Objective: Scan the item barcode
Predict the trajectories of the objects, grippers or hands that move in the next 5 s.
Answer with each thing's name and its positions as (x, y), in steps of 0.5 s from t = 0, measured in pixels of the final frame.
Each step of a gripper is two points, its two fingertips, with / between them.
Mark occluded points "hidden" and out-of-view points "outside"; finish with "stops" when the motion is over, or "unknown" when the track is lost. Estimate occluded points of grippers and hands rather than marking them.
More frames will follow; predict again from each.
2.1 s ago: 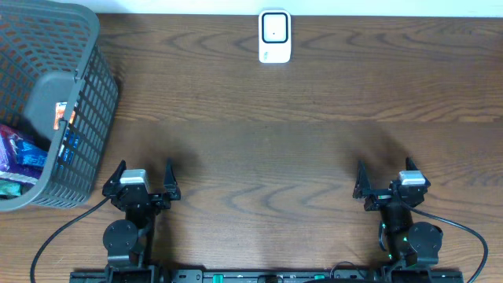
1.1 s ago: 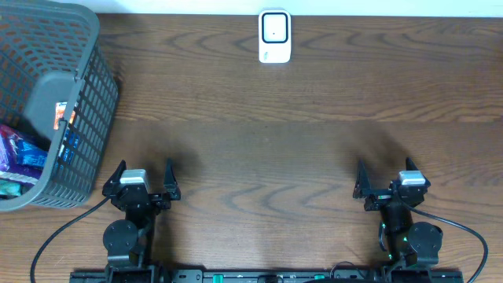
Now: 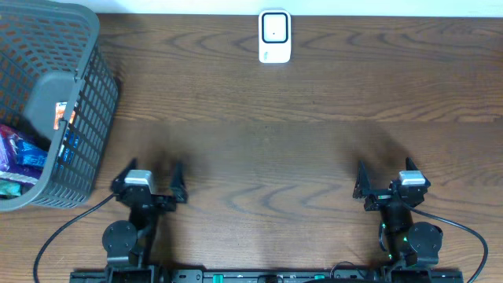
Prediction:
left gripper: (134, 159)/(180, 161) (133, 135)/(182, 142) (137, 94)/(181, 98) (79, 51)/(112, 64) (6, 39)/(38, 69) (17, 118)/(41, 124) (13, 129)/(37, 134) (7, 122)/(28, 127) (3, 90)/(18, 97) (4, 90)/(20, 96) (11, 127)/(34, 130)

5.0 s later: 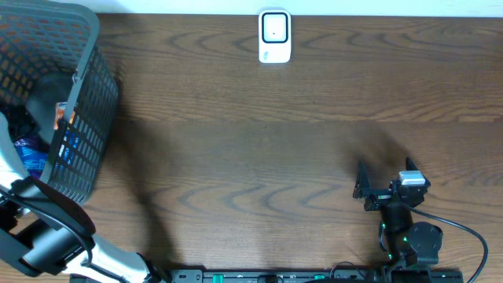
purple packet: (13, 154) (13, 153) (3, 111) (58, 32) (207, 29) (310, 68) (343, 101) (327, 97) stops
left gripper: (11, 126)/(35, 129) (9, 143)/(25, 145) outside (72, 16)/(82, 31) (187, 28)/(192, 45) (305, 54)/(304, 71) (336, 65)/(332, 81) (195, 19)/(200, 39) (26, 70)/(46, 83) (43, 129)/(60, 118) (35, 143)/(60, 135)

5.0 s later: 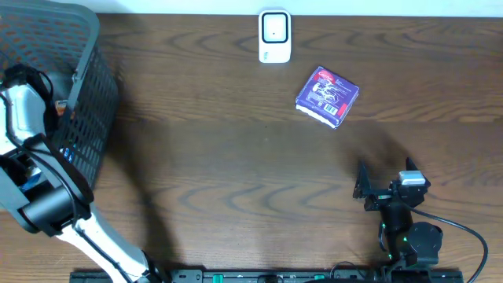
blue snack wrapper: (50, 162) hidden (3, 88) (106, 68) (231, 73) (268, 110) (272, 112) stops
left gripper: (35, 143)/(60, 135) (42, 148)/(55, 143) (18, 108)/(27, 104) (105, 63)/(114, 67) (229, 67)/(241, 75) (263, 97)/(283, 100) (208, 82)/(231, 85) (59, 64)/(71, 67) (12, 69)/(22, 71) (32, 88)/(49, 91) (51, 107)/(74, 109)

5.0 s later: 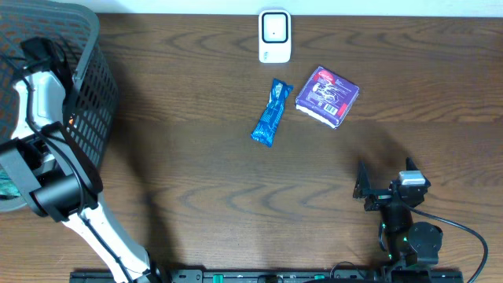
small orange packet: (64, 114) hidden hidden (84, 20) (210, 67) (253, 107) (265, 102) (237, 99) (251, 107) stops
left gripper: (50, 107)/(74, 108) (49, 91)/(67, 93) (39, 51)/(55, 55) (77, 27)/(92, 34) (202, 66)/(219, 66) (244, 105)/(264, 106) (257, 99)/(277, 102) (228, 97)/(248, 100) (223, 79)/(245, 81) (153, 38)/(175, 42) (52, 81)/(74, 85)

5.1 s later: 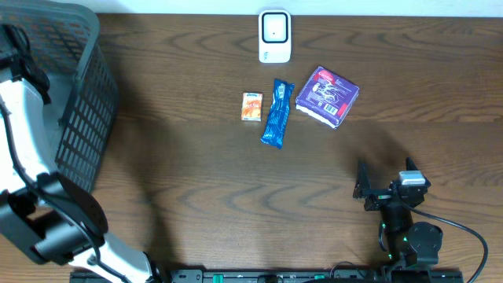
teal packet: hidden hidden hidden (26, 175) (32, 174) (40, 172) (42, 171) (42, 171) hidden hidden (173, 44)
left gripper: (25, 93)/(47, 96) (11, 125)/(32, 123) (1, 154)/(20, 150) (6, 168)/(25, 162) (17, 168)/(36, 161) (28, 164)/(47, 155) (30, 164)/(50, 156) (30, 167)/(47, 161) (19, 140)/(32, 138) (55, 69)/(67, 75) (163, 45)/(176, 55)

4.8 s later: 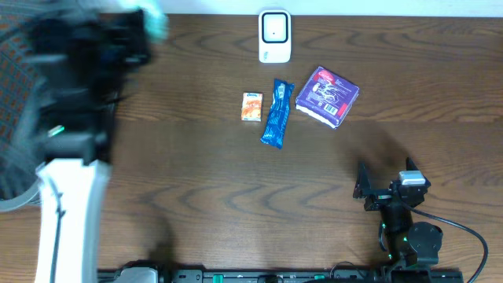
purple packet: (327, 97) (327, 97) (327, 97) (327, 97) (327, 97) (327, 97) (327, 97) (327, 97) (327, 97) (330, 102) (334, 109)
teal packet: (146, 17) (213, 84) (226, 99) stops
left gripper: (135, 20)/(146, 33) (204, 83)/(221, 87) (218, 94)/(239, 97) (204, 70)/(226, 77) (165, 75)/(175, 104) (167, 82)/(177, 111) (168, 86)/(178, 115) stops
right gripper: (361, 161)/(409, 157) (361, 161)/(409, 157) (361, 161)/(409, 157) (361, 161)/(409, 157) (358, 163)/(404, 157) (345, 172)/(381, 155) (347, 153)/(382, 138) (359, 95)/(382, 86) (345, 73)/(339, 57) (341, 85)/(336, 75) (358, 85)/(354, 77)

